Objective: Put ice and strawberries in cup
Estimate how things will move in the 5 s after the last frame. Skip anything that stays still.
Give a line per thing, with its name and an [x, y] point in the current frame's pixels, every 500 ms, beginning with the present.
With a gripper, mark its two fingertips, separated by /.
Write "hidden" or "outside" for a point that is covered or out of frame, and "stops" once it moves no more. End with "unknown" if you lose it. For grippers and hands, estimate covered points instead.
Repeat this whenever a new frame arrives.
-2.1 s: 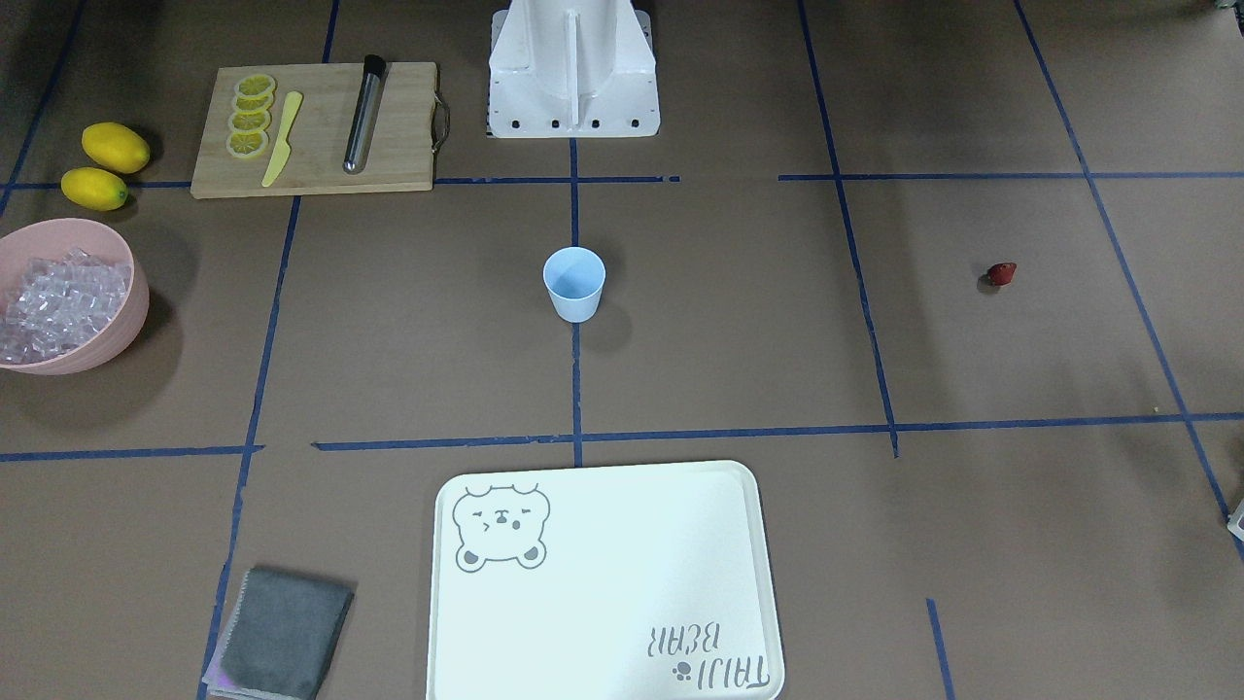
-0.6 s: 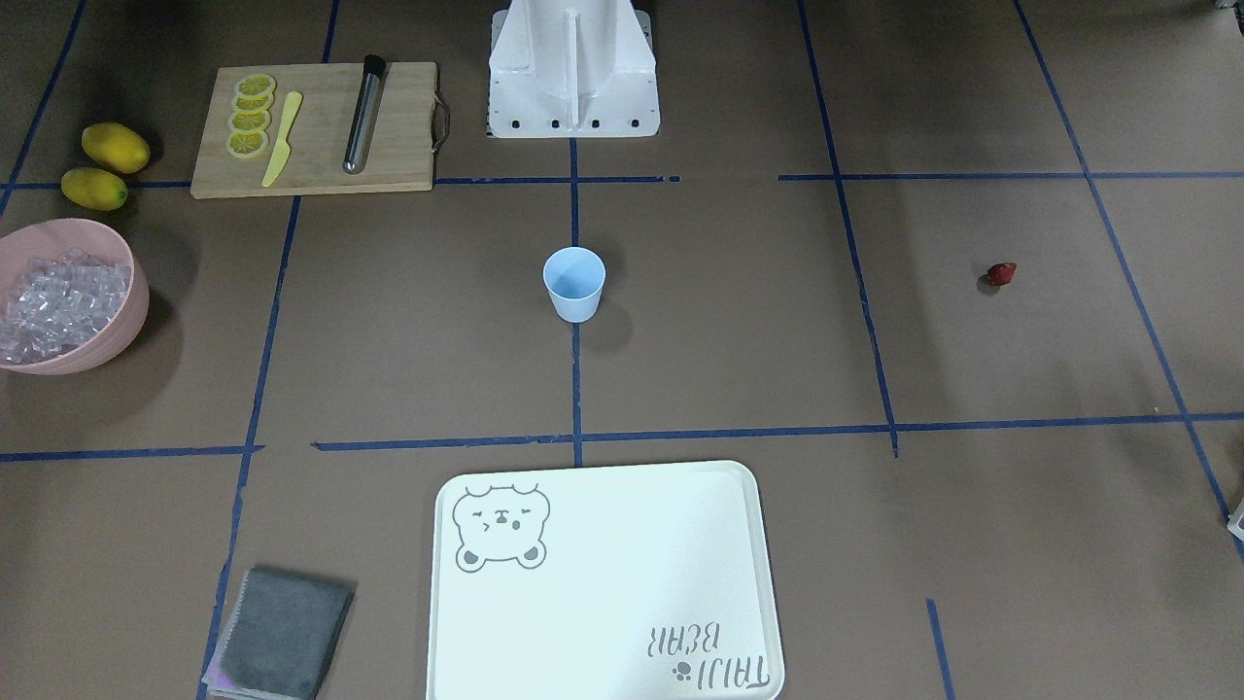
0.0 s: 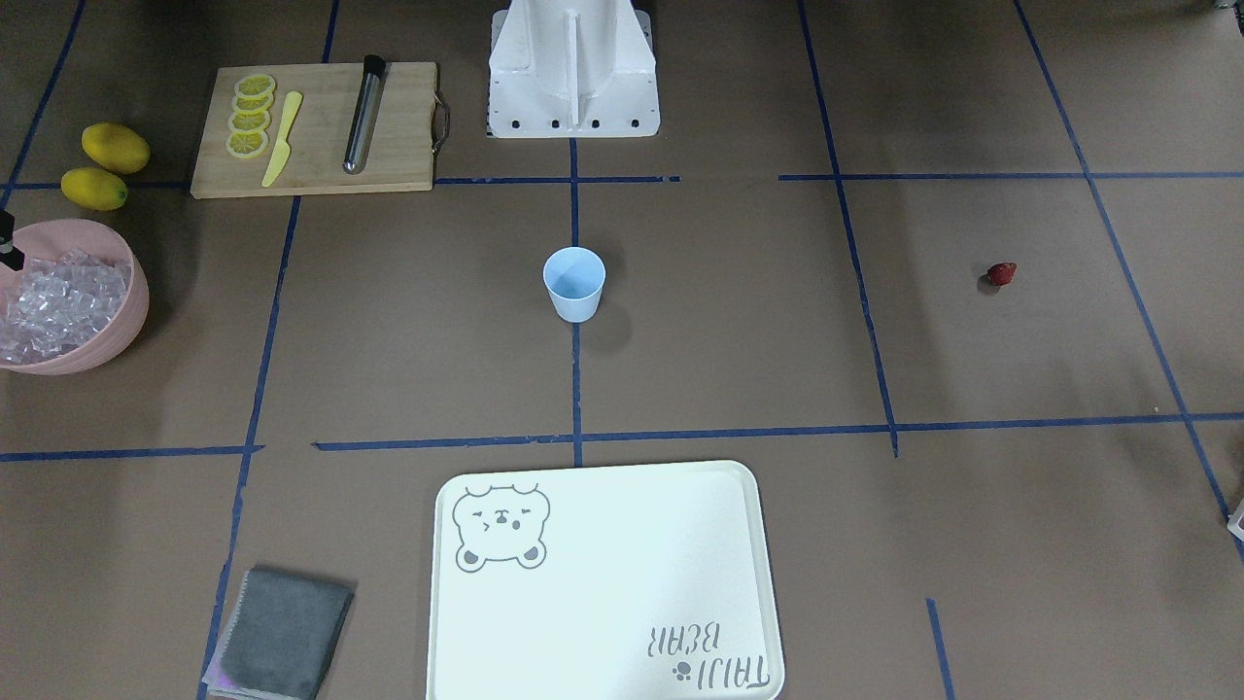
clear ice cube: [43, 286] [43, 286] [43, 286] [43, 286] [43, 286] [43, 286] [36, 285] [29, 283] [22, 282] [116, 280] [217, 279]
robot's right gripper: [21, 265]/outside [57, 264]/outside [68, 265]/outside [78, 267]/outside [84, 269]/[6, 287] [87, 275]/[9, 292] [75, 284]/[35, 293] [69, 285]/[44, 291] [43, 281]/[17, 287] [61, 279]/[34, 288] [192, 287]/[166, 297]

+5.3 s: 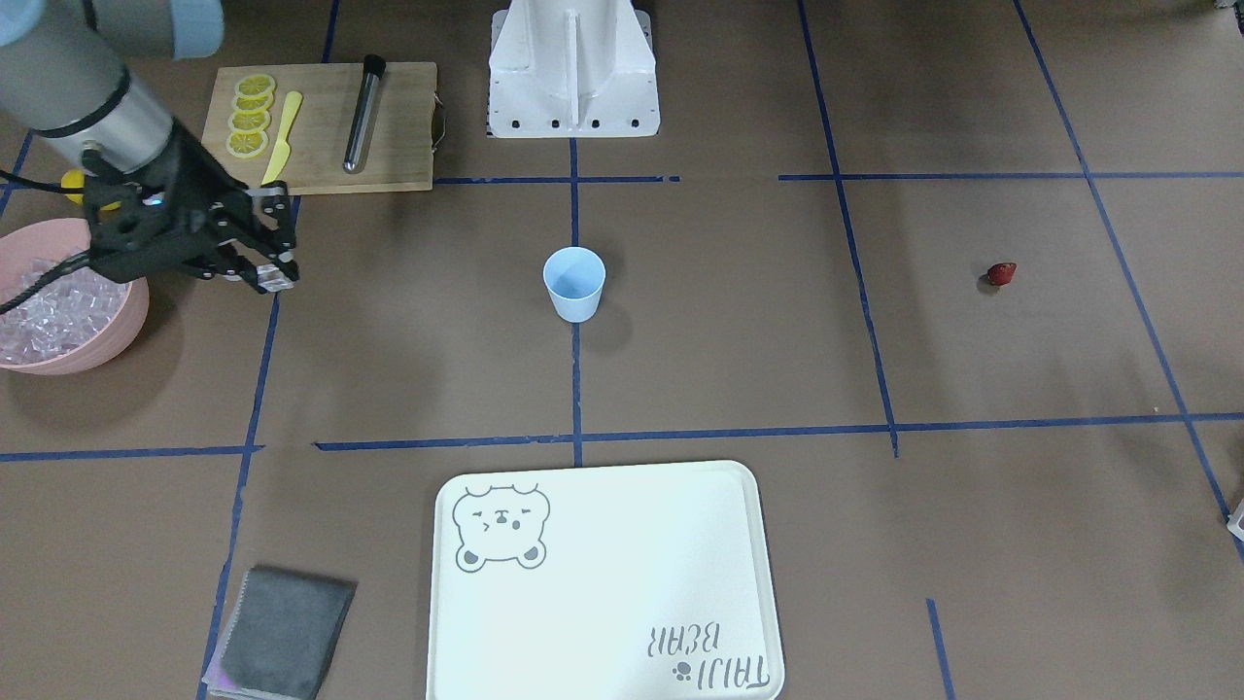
clear ice cube: [274, 278] [392, 270] [510, 262] [570, 259] hidden hidden hidden [575, 290] stops
robot's right gripper: [304, 277]/[278, 287] [493, 275]/[468, 282] [581, 267]/[558, 271] [579, 262]/[557, 266] [591, 257]/[546, 264] [603, 248]/[532, 260] [541, 254]/[468, 270] [382, 247]/[303, 274] [208, 254]/[124, 290] [95, 243]/[11, 284] [47, 240]/outside

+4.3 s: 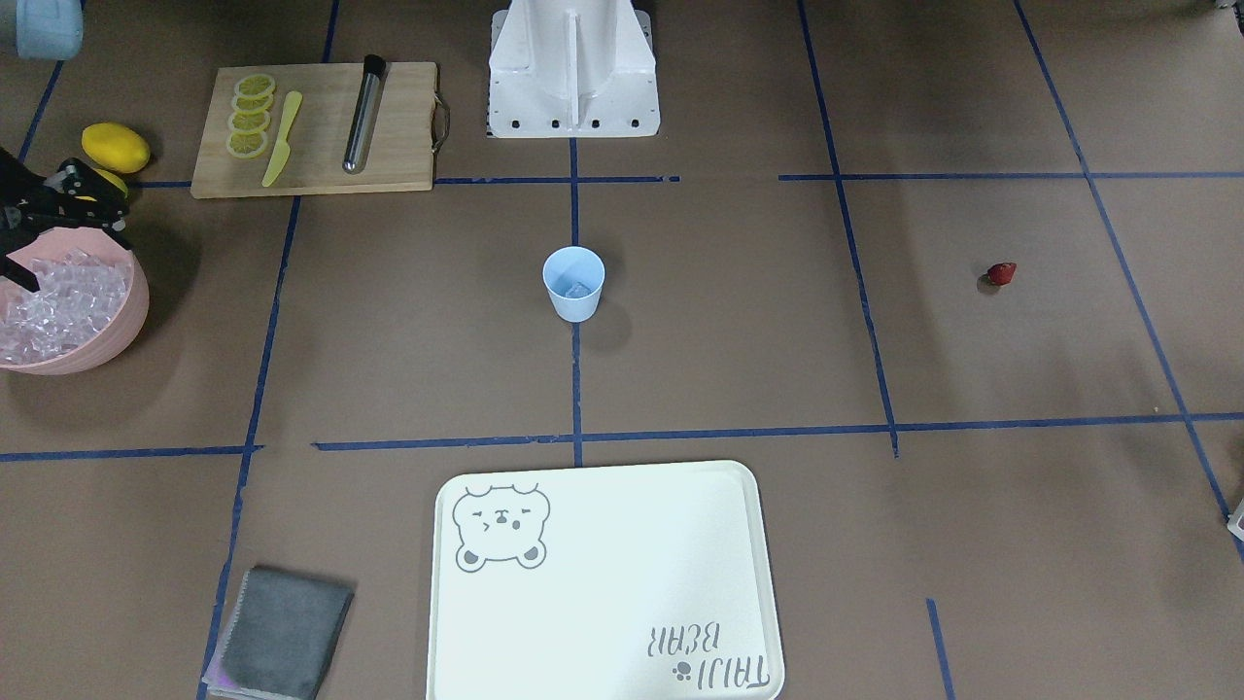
robot's right gripper: [130, 246]/[46, 285] [57, 240]/outside [46, 248]/outside [51, 265]/outside [53, 275]/outside [67, 302]/outside [96, 291]/[24, 327] [115, 284]/[47, 320] [117, 285]/[50, 320] [113, 285]/[49, 317] [95, 296]/[78, 305]

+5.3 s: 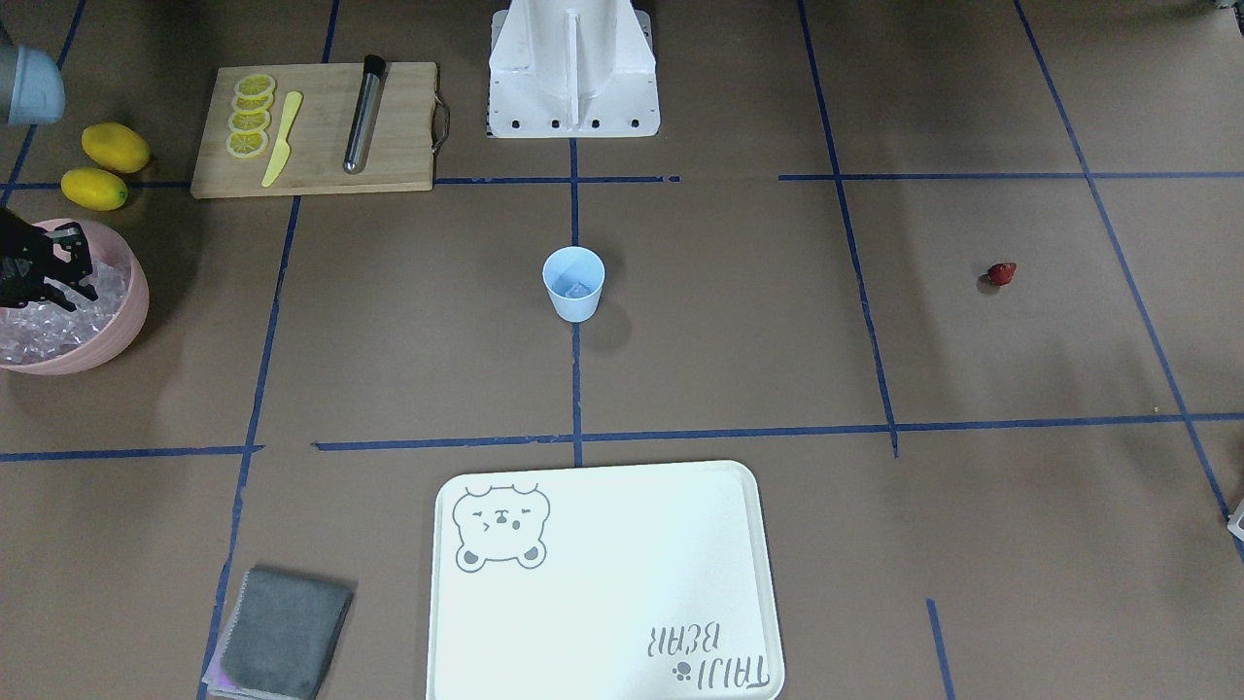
clear ice cube: [80, 301] [107, 297] [134, 293] [188, 285] [337, 264] [485, 243] [540, 251] [557, 269] [571, 284] hidden hidden
robot's right gripper: [94, 295]/[77, 304] [69, 291]/[51, 300] [74, 283]/[53, 289] [208, 293]/[188, 297] [383, 269]/[364, 272] [513, 246]/[495, 247] [571, 246]/[554, 246] [577, 261]/[560, 262] [596, 256]/[545, 258] [598, 253]/[526, 258] [481, 252]/[404, 267]

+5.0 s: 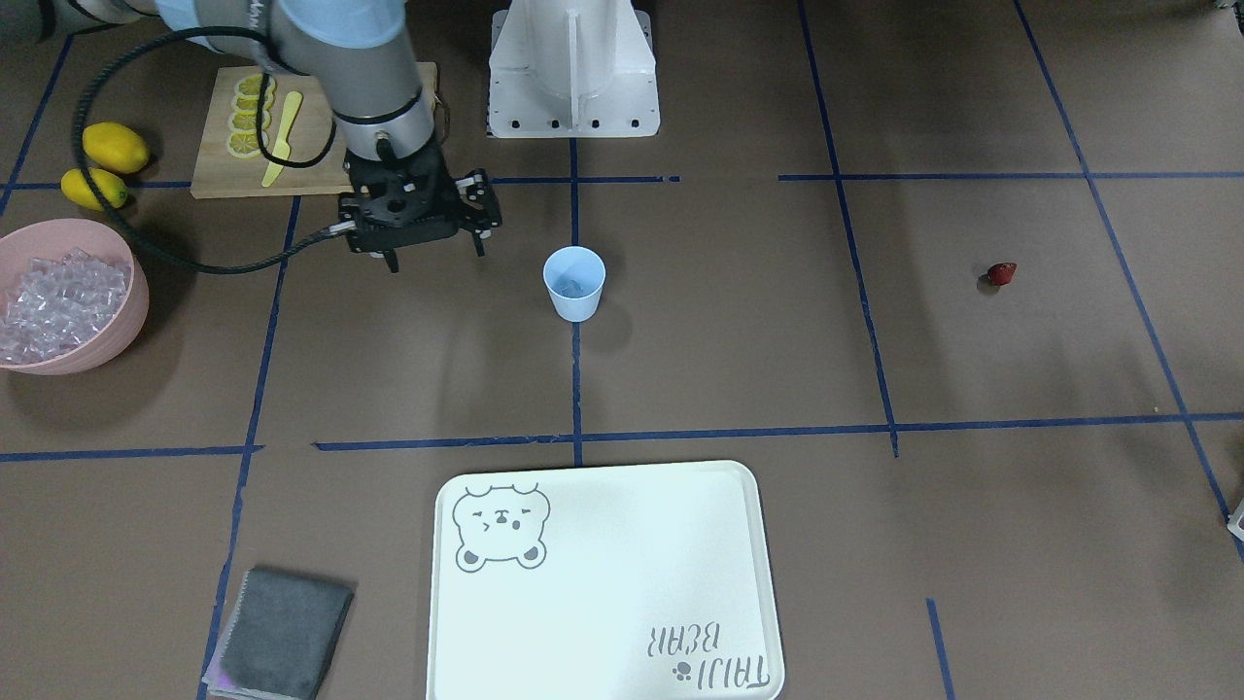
robot's right gripper: [480, 252]/[403, 267] [324, 249]/[242, 273] [203, 255]/[119, 282] [128, 251]/[45, 282] [95, 276]/[18, 308] [81, 280]/[6, 311] [74, 285]/[1, 313] [68, 290]/[3, 314] [66, 293]/[6, 314] [60, 299]/[19, 314] [43, 304]/[23, 312]

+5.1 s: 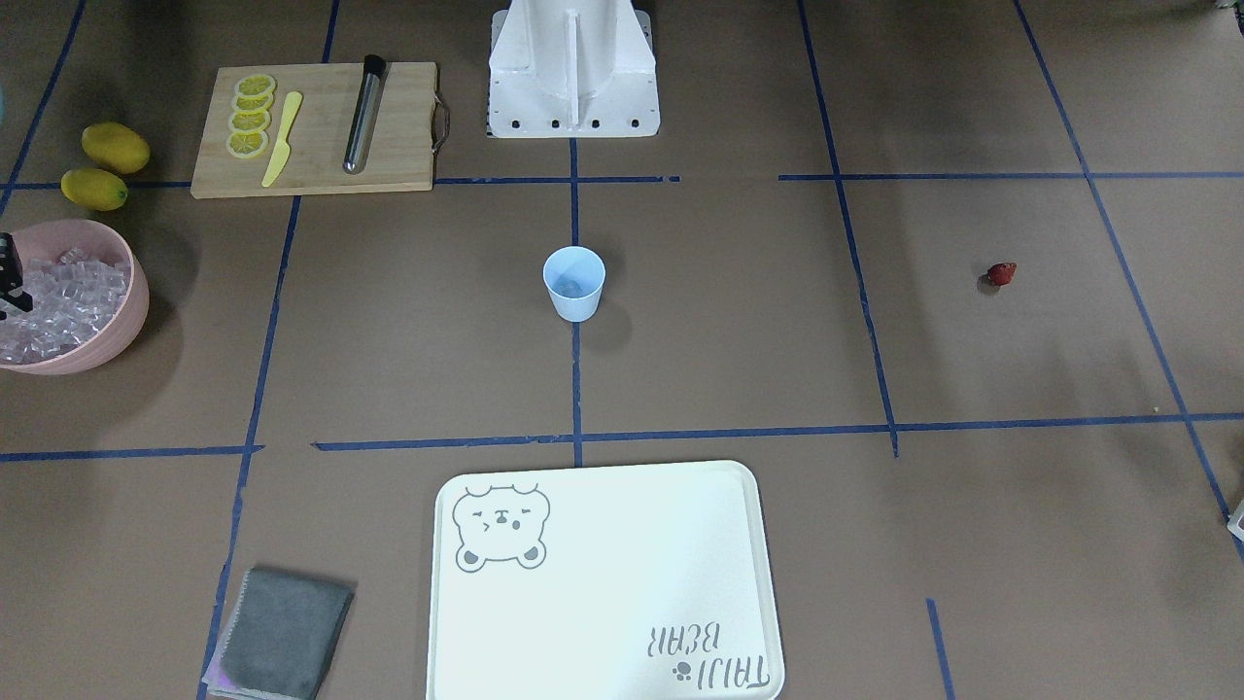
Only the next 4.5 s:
clear ice cube: [16, 311] [30, 321] [44, 331] [123, 326] [268, 304] [414, 282] [503, 242] [532, 253] [553, 270] [571, 286]
robot's right gripper: [33, 305]/[12, 312] outside [21, 323]/outside [141, 339]/[119, 345] [299, 321]/[278, 327] [430, 287]/[409, 291] [522, 248]/[502, 250] [571, 250]/[552, 251] [583, 259]/[564, 260] [599, 254]/[542, 256]

